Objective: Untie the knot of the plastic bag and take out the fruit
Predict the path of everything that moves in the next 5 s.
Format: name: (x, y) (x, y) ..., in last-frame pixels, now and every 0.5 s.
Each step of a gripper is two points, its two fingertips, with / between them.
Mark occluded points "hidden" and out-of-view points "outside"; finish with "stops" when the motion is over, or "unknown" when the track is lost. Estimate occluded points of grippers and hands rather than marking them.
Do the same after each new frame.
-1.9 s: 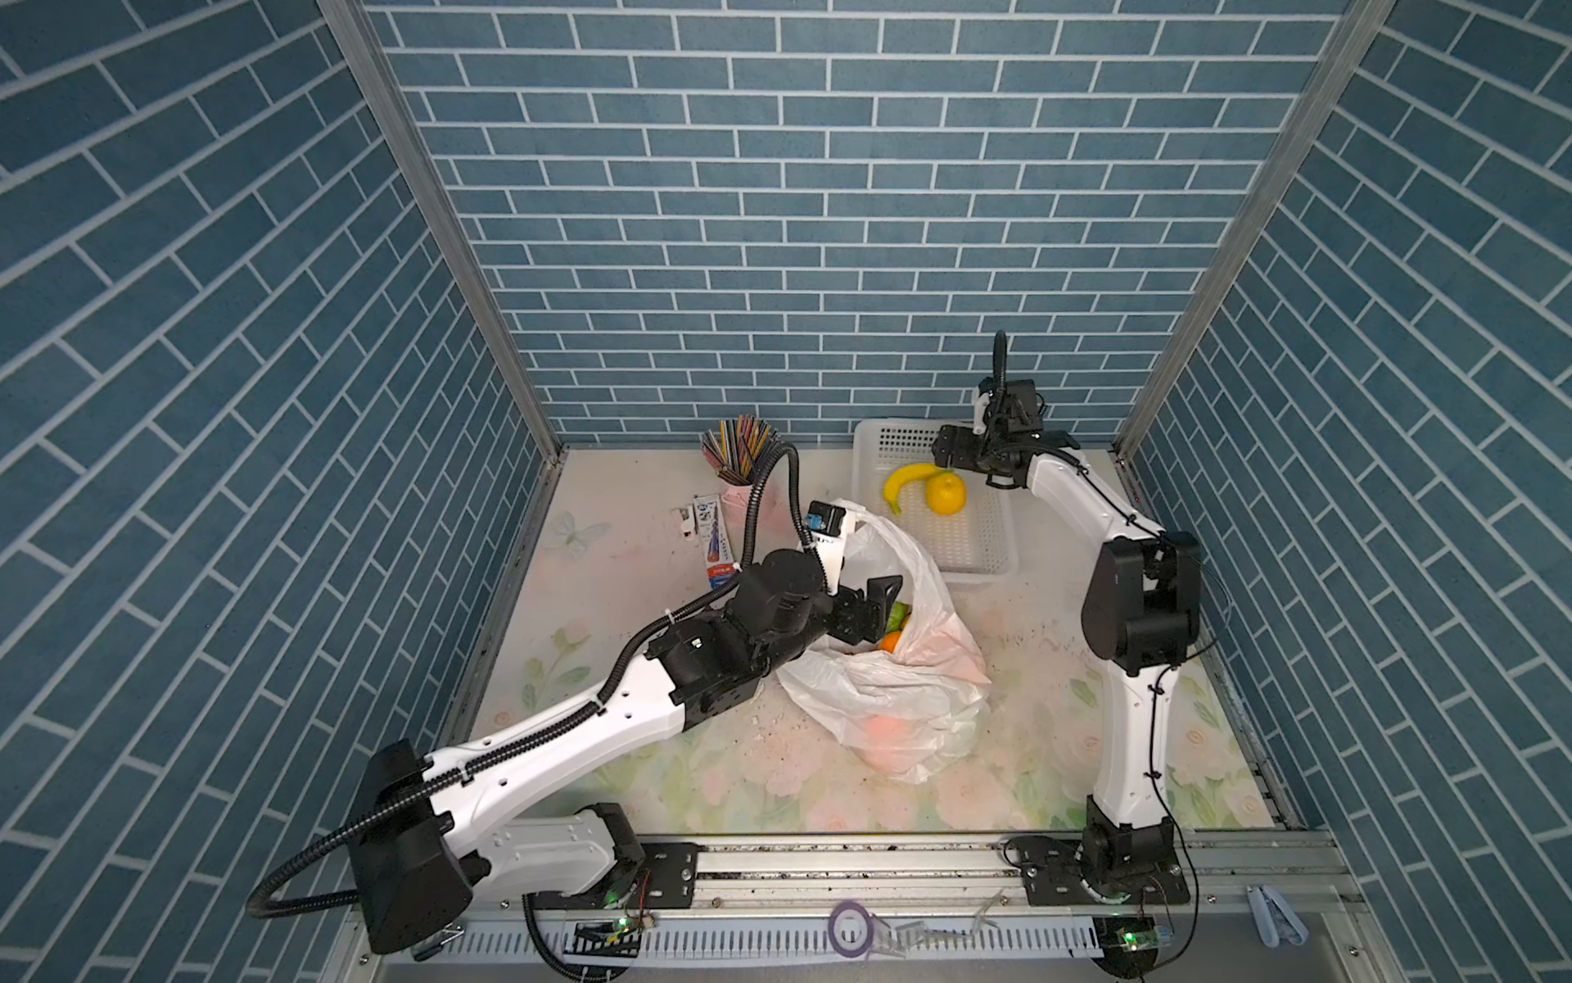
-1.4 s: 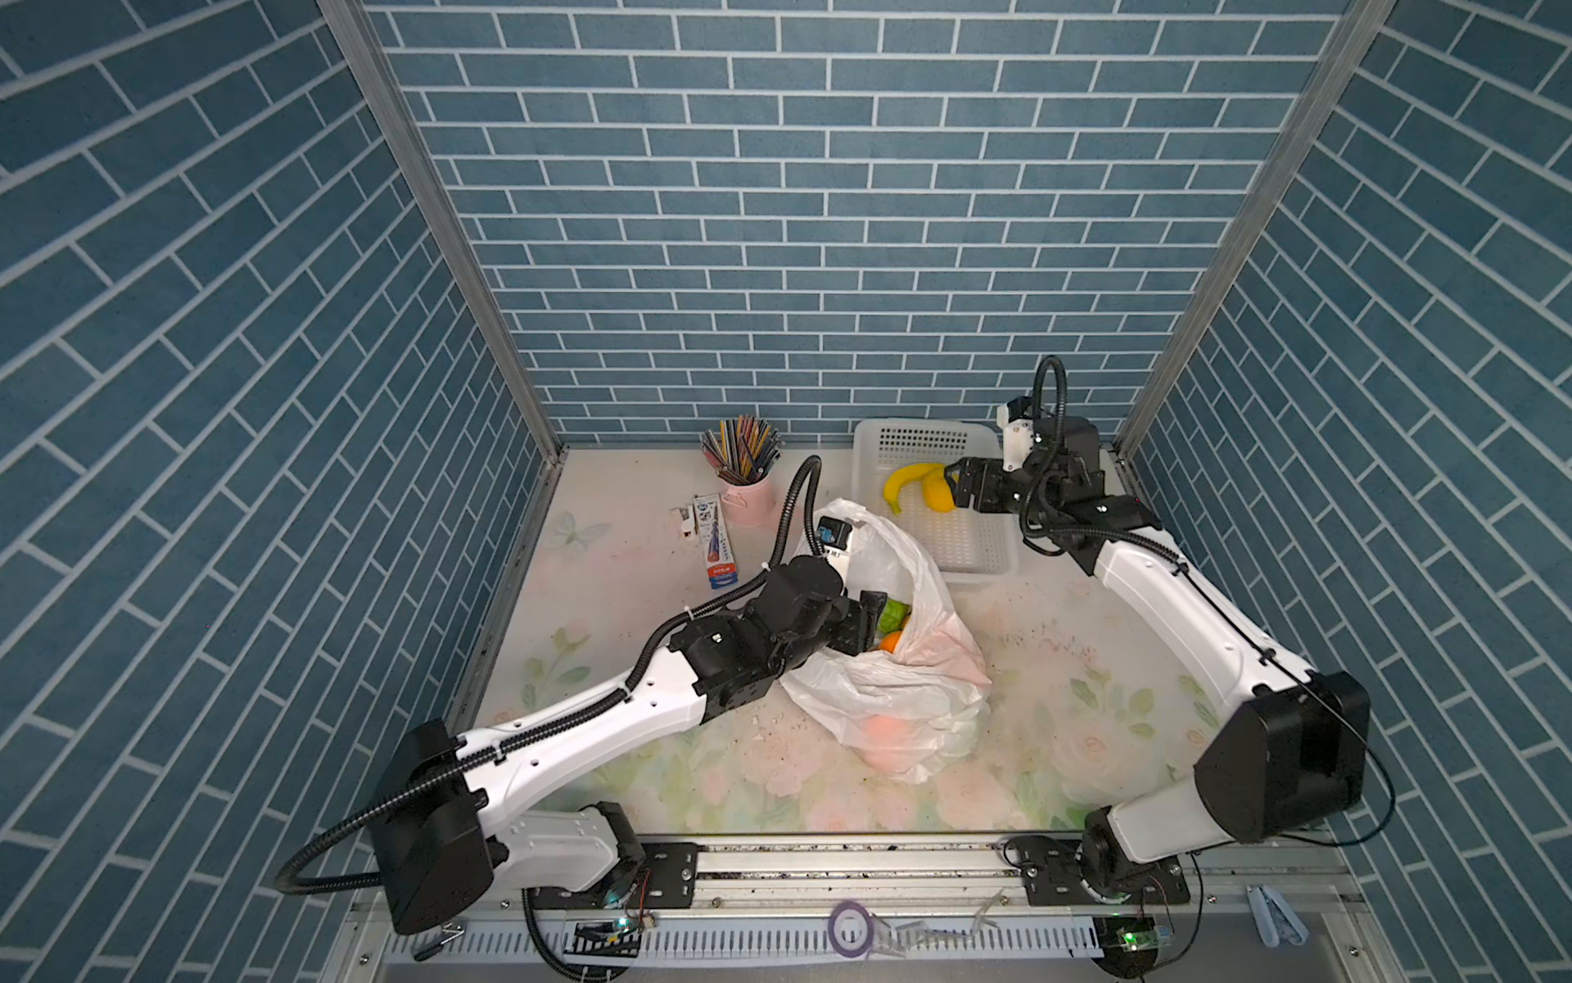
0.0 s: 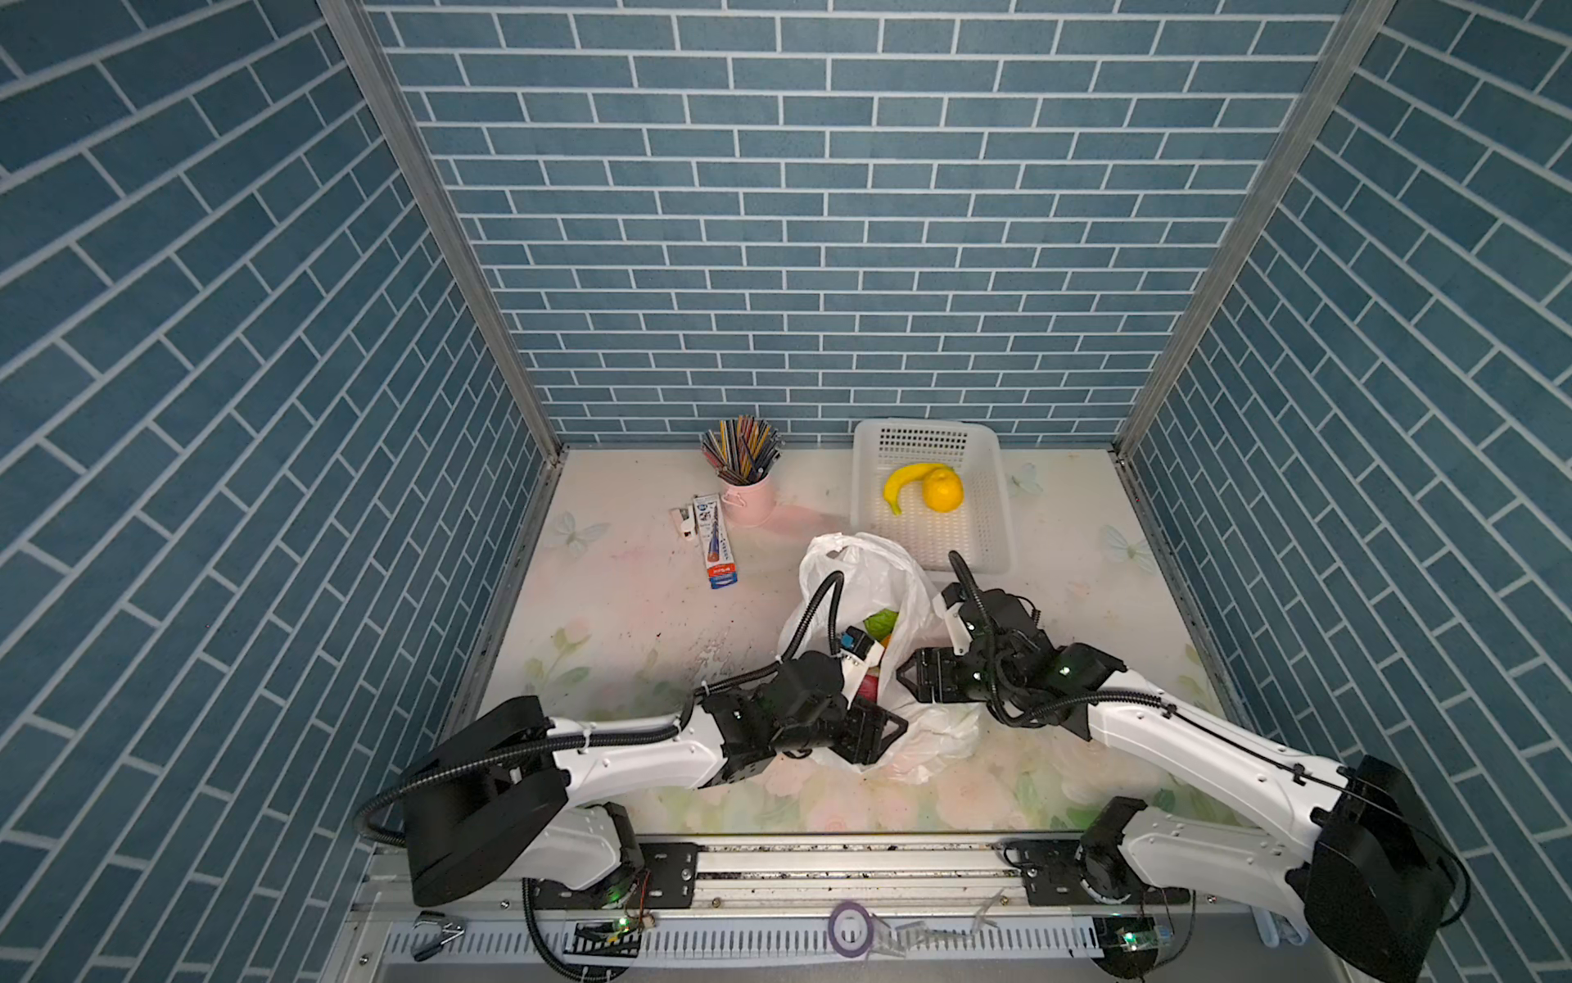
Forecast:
pink dragon fruit: (869, 686) (871, 689) (879, 689) (887, 689) (889, 691) (888, 691) (887, 691) (890, 677) (894, 659) (901, 631) (902, 629)
green fruit: (882, 627) (887, 625) (902, 629) (913, 632) (914, 632) (914, 633) (914, 634) (913, 631) (911, 627) hidden hidden
robot's left gripper: (874, 708)/(906, 727) (847, 638)/(887, 656) (851, 641)/(881, 672) (860, 660)/(878, 701) (875, 659)/(894, 713) (887, 675)/(898, 716) (869, 673)/(883, 716) (862, 646)/(878, 691) (867, 629)/(887, 674) (865, 605)/(888, 648) (869, 604)/(887, 653)
robot's right gripper: (898, 675)/(937, 675) (908, 692)/(938, 691) (931, 718)/(963, 717) (931, 718)/(963, 717) (931, 718)/(963, 717) (932, 719)/(965, 717) (935, 717)/(970, 717) (935, 720)/(972, 720) (927, 701)/(972, 701) (943, 635)/(994, 635) (932, 620)/(971, 593)

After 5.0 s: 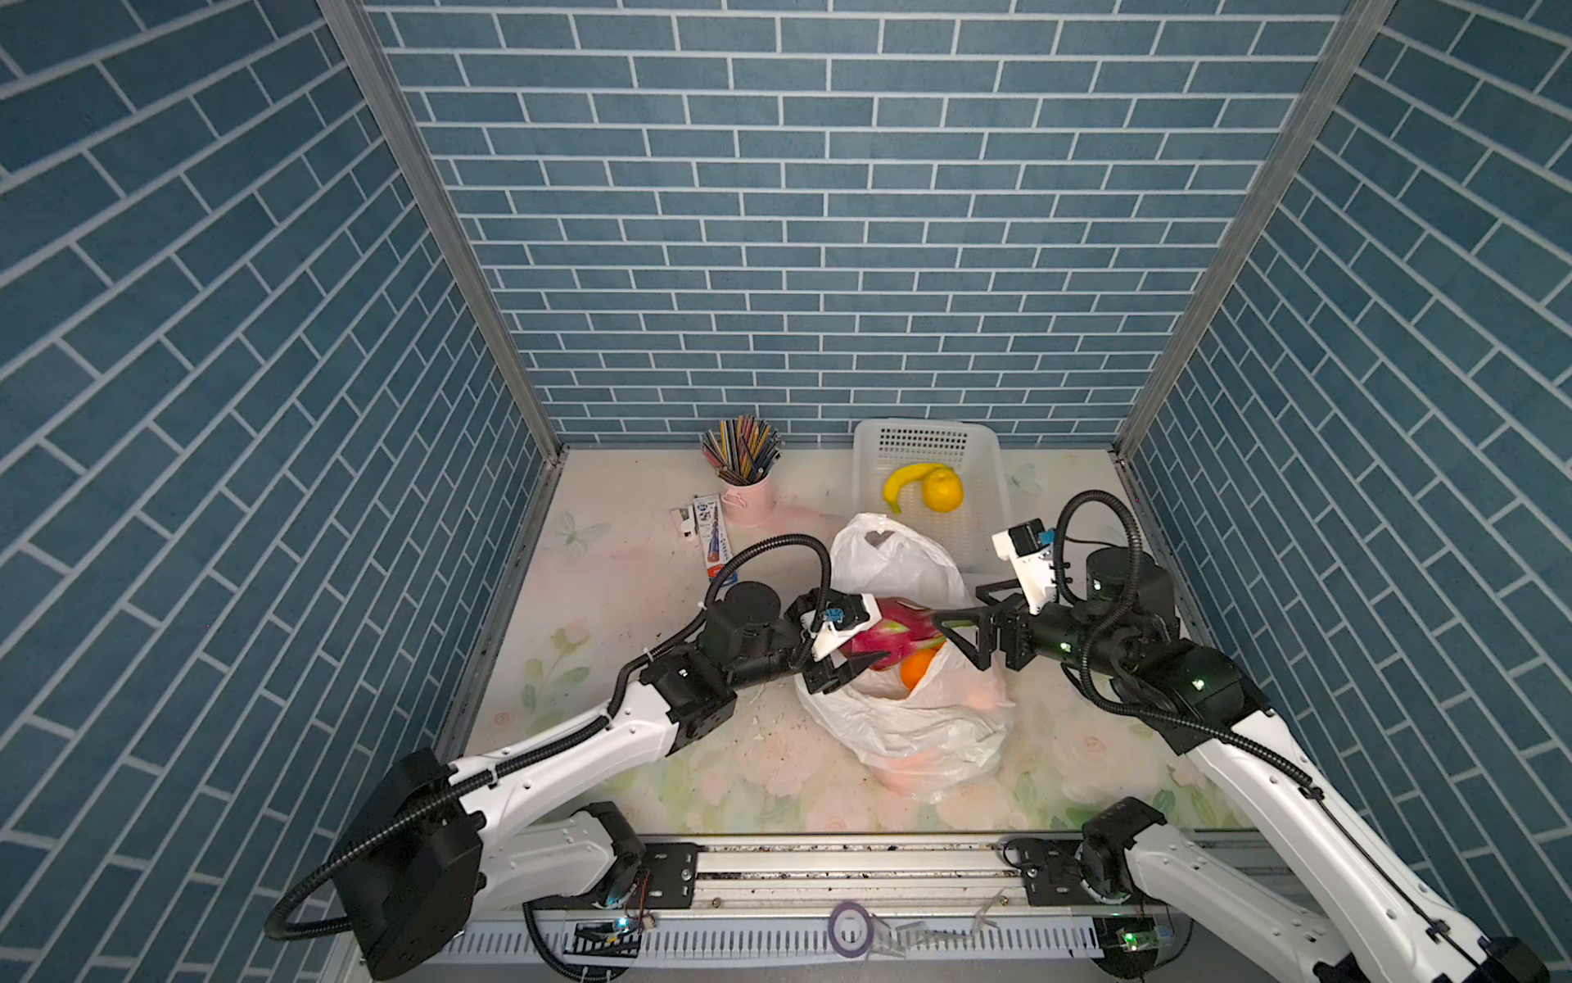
pink dragon fruit: (901, 629) (911, 620) (916, 607) (921, 602) (921, 600) (928, 558) (934, 532) (935, 513) (936, 493) (921, 503) (912, 504)
robot's left gripper: (869, 604)/(887, 652) (892, 593)/(900, 648) (909, 588)/(911, 642) (920, 585)/(920, 639) (921, 584)/(919, 639) (893, 539)/(911, 609) (858, 478)/(903, 532) (845, 489)/(891, 517) (807, 559)/(809, 560) (763, 588)/(768, 590) (752, 553)/(775, 561)
robot's right gripper: (934, 618)/(974, 593) (917, 644)/(939, 603) (911, 640)/(932, 602) (905, 631)/(926, 589) (905, 626)/(920, 593) (912, 583)/(939, 551) (946, 479)/(991, 466) (944, 442)/(988, 446) (915, 483)/(954, 488) (899, 498)/(936, 495) (891, 505)/(926, 502)

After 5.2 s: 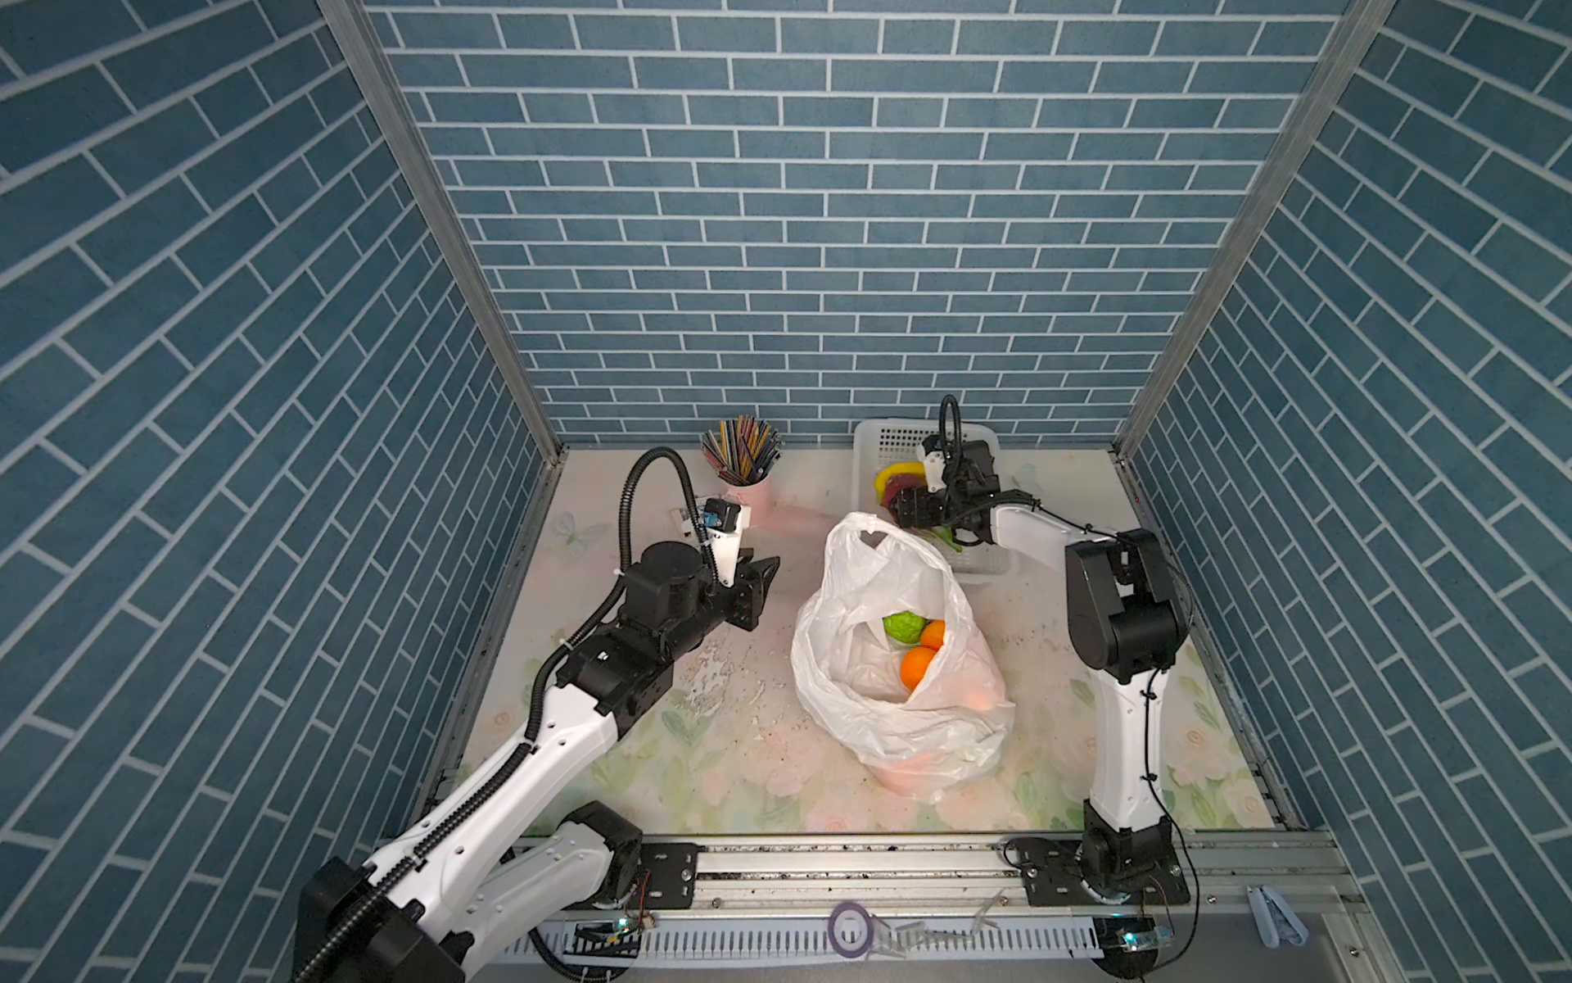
robot's left gripper: (754, 552)/(778, 561) (740, 557)/(784, 573) (813, 565)/(852, 585) (879, 613)/(913, 627) (880, 638)/(912, 649) (900, 645)/(935, 659) (914, 640)/(961, 659) (905, 662)/(945, 682) (915, 659)/(949, 678) (923, 658)/(953, 686) (918, 638)/(942, 678)
robot's right gripper: (890, 503)/(928, 499) (894, 465)/(940, 459) (942, 460)/(989, 457) (944, 594)/(991, 597) (949, 665)/(990, 666) (970, 697)/(986, 697) (964, 703)/(978, 703) (962, 702)/(976, 702) (966, 691)/(982, 691) (967, 675)/(987, 677) (965, 628)/(1008, 634)

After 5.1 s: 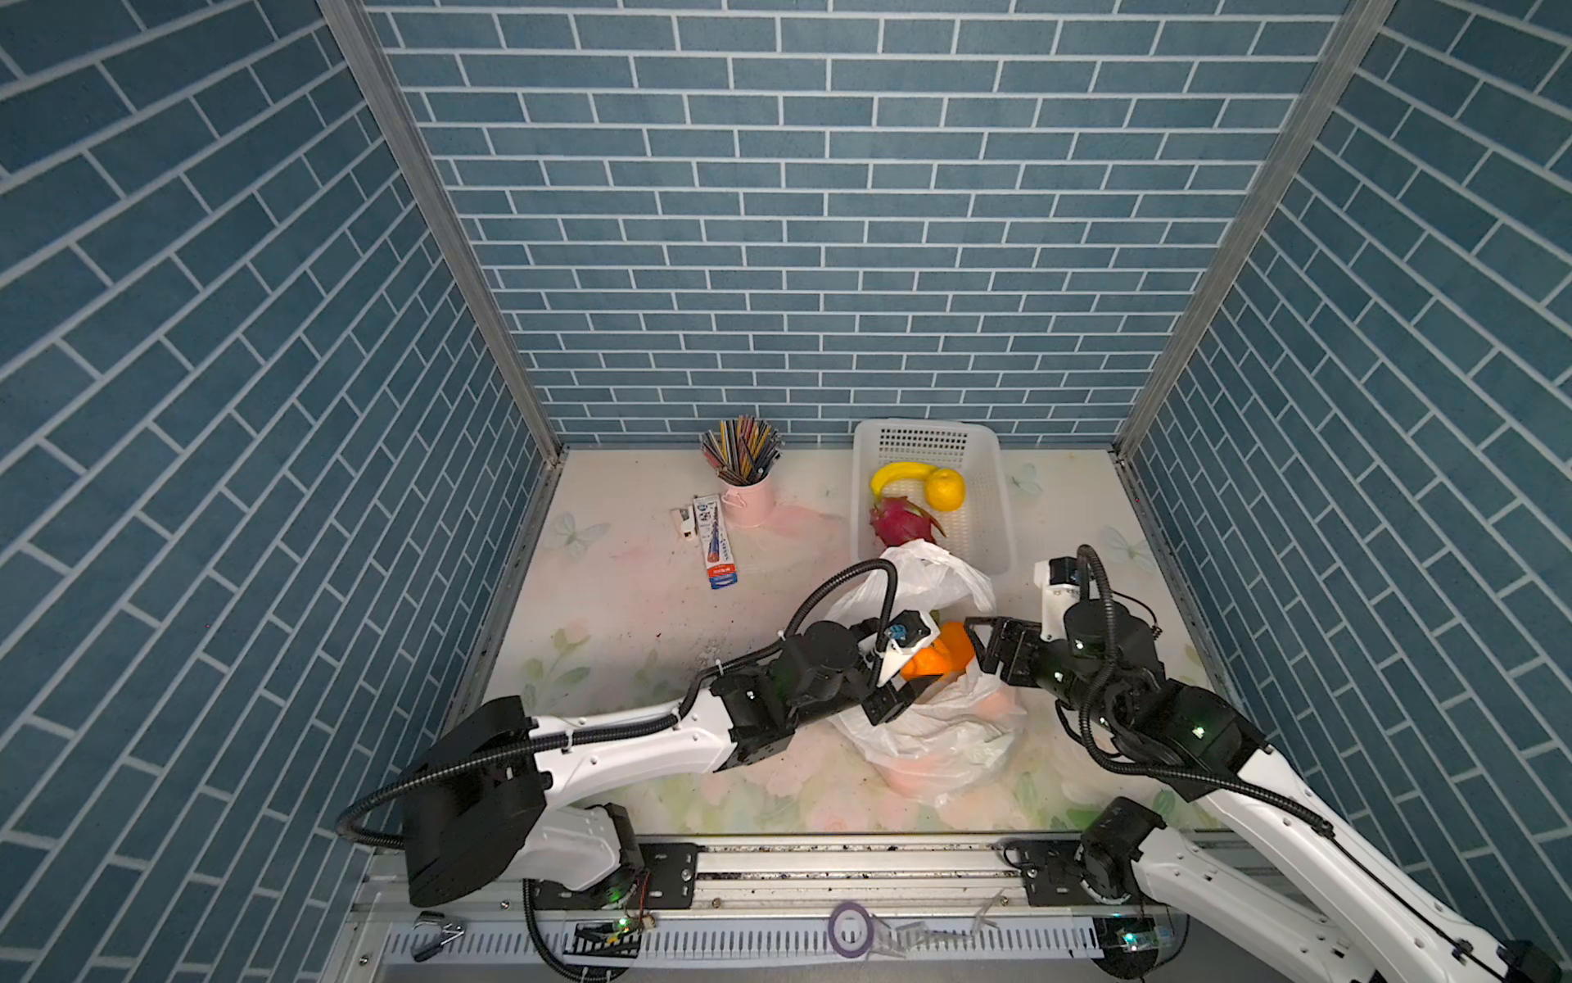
white plastic bag: (924, 673) (924, 673) (924, 673) (920, 673) (915, 673) (912, 670) (902, 671) (890, 674) (878, 677) stops
orange: (924, 659) (924, 654) (924, 649) (939, 606) (968, 514) (961, 479) (954, 491) (953, 511) (951, 531) stops
orange: (953, 646) (951, 646) (951, 646) (952, 646) (953, 646) (951, 646) (940, 647) (926, 648) (912, 649) stops
green fruit: hidden hidden hidden (916, 629) (916, 629) (916, 629) (907, 633) (895, 639) (883, 645) stops
robot's left gripper: (916, 634)/(940, 675) (920, 620)/(941, 666) (924, 618)/(944, 665) (911, 583)/(945, 646) (867, 503)/(912, 552) (901, 547)/(918, 568) (838, 608)/(841, 610) (765, 599)/(768, 600) (741, 587)/(771, 596) (740, 565)/(783, 582) (826, 595)/(859, 607)
robot's right gripper: (967, 621)/(1011, 628) (934, 616)/(970, 609) (908, 633)/(929, 625) (917, 607)/(939, 599) (969, 488)/(997, 490) (949, 455)/(976, 463) (922, 472)/(949, 480) (930, 492)/(959, 498) (935, 508)/(968, 513) (937, 504)/(980, 511) (939, 515)/(986, 516)

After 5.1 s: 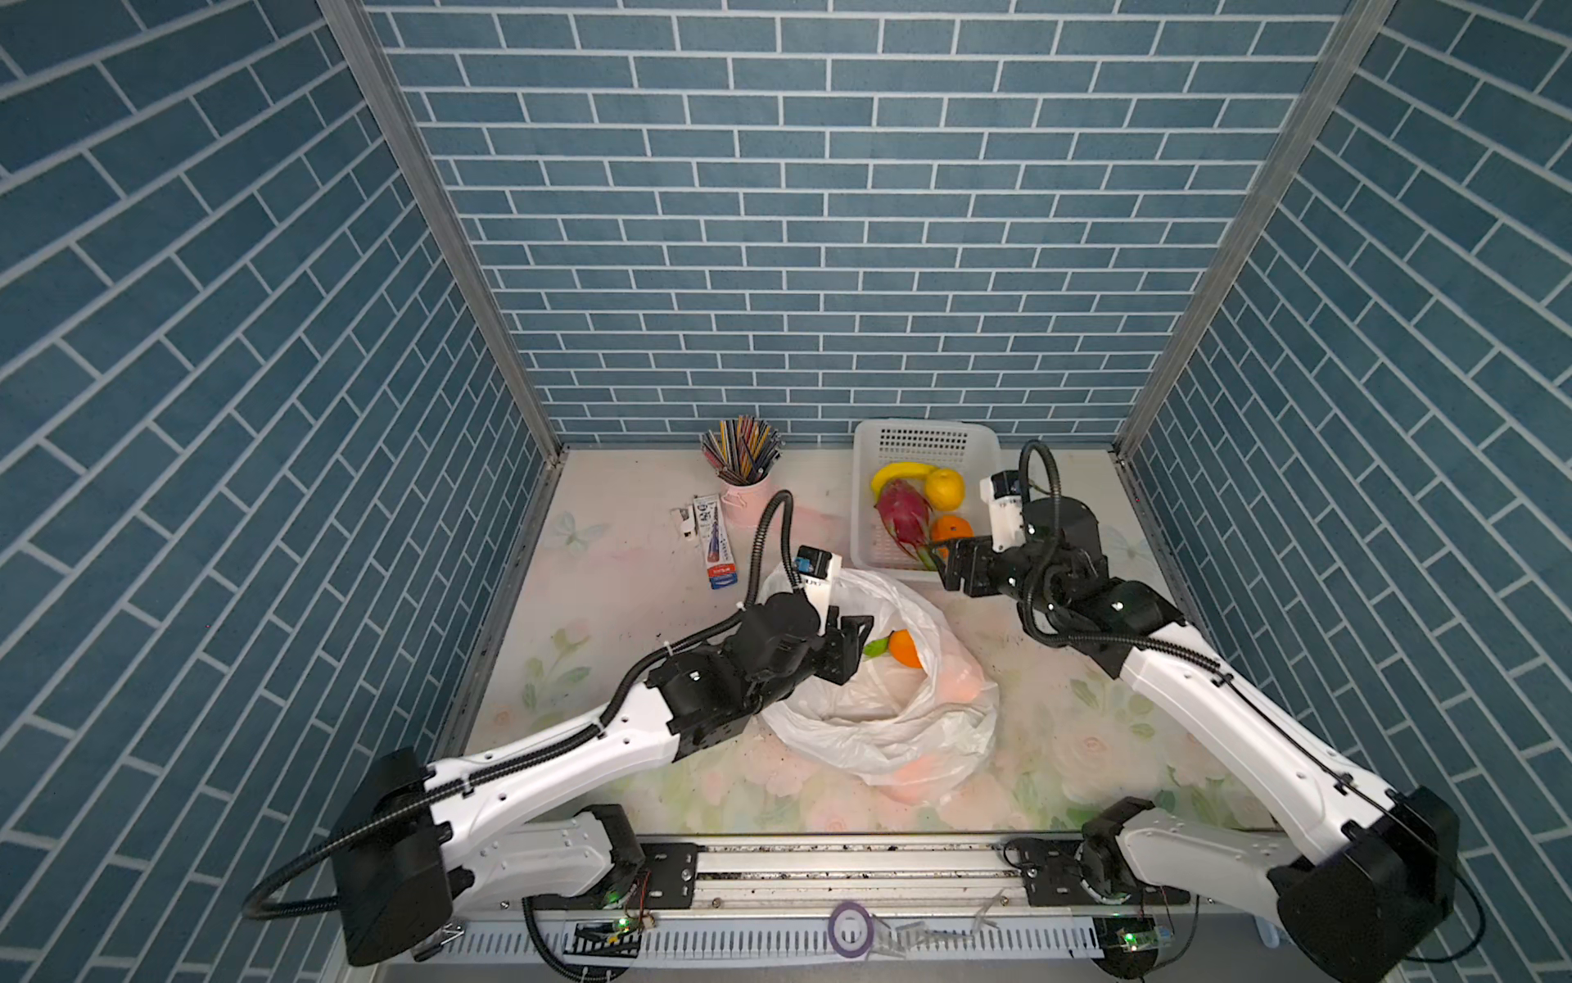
orange: (909, 649) (909, 649) (911, 646) (916, 636) (921, 634) (921, 639) (914, 634) (897, 624) (884, 606) (892, 600) (902, 596)
robot's left gripper: (840, 611)/(872, 621) (860, 641)/(889, 650) (874, 654)/(909, 666) (890, 636)/(933, 648) (896, 626)/(940, 640) (903, 626)/(936, 639) (891, 630)/(924, 644) (881, 616)/(912, 637) (865, 593)/(893, 620) (885, 584)/(907, 625) (896, 578)/(917, 622)
robot's right gripper: (930, 546)/(977, 542) (901, 667)/(946, 647) (946, 669)/(958, 665) (939, 662)/(948, 659) (938, 662)/(946, 659) (938, 660)/(946, 657) (945, 656)/(955, 654) (937, 653)/(969, 648) (939, 617)/(984, 610) (912, 597)/(936, 585) (895, 598)/(904, 589)

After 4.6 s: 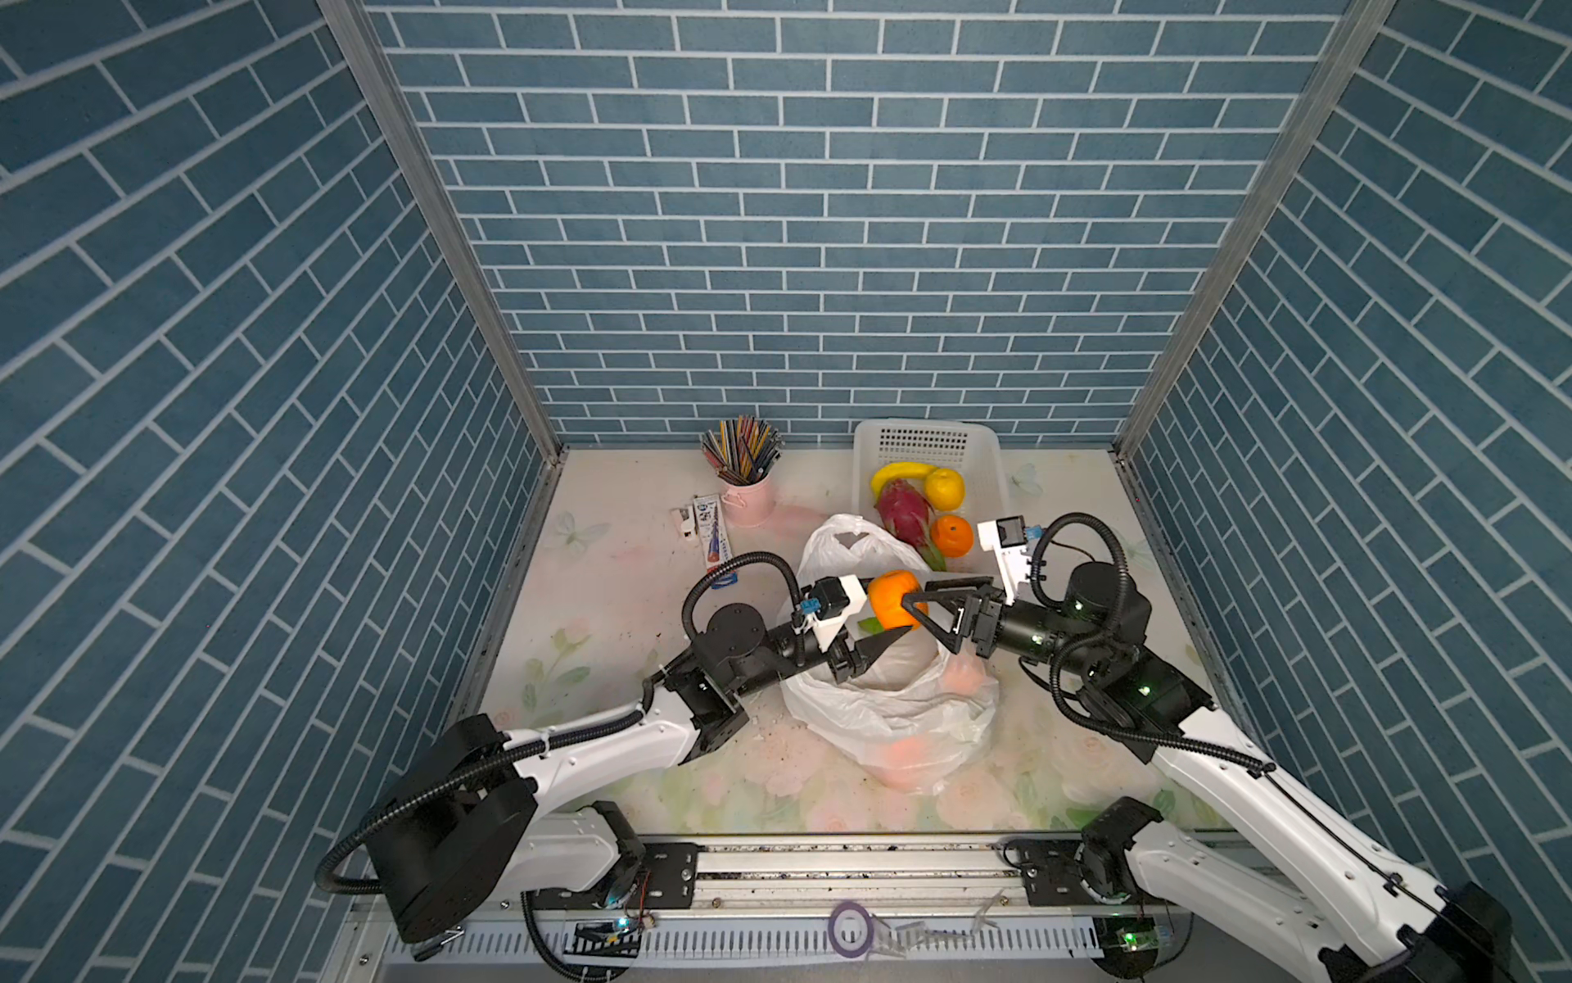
orange: (894, 600) (904, 595) (926, 565) (936, 517) (946, 469) (931, 457) (910, 457) (894, 461) stops
robot's left gripper: (887, 583)/(909, 625) (898, 577)/(918, 621) (890, 562)/(921, 626) (861, 555)/(901, 610) (850, 543)/(898, 585) (863, 544)/(913, 577) (892, 549)/(944, 579) (891, 551)/(944, 580) (876, 564)/(927, 589) (870, 594)/(914, 616) (874, 619)/(913, 641)
robot's right gripper: (905, 598)/(925, 587) (896, 596)/(904, 589) (914, 563)/(928, 559) (954, 484)/(981, 489) (936, 456)/(966, 462) (916, 450)/(944, 454) (892, 452)/(916, 455) (880, 450)/(912, 452) (915, 433)/(953, 435) (952, 528)/(995, 527) (929, 626)/(968, 627)

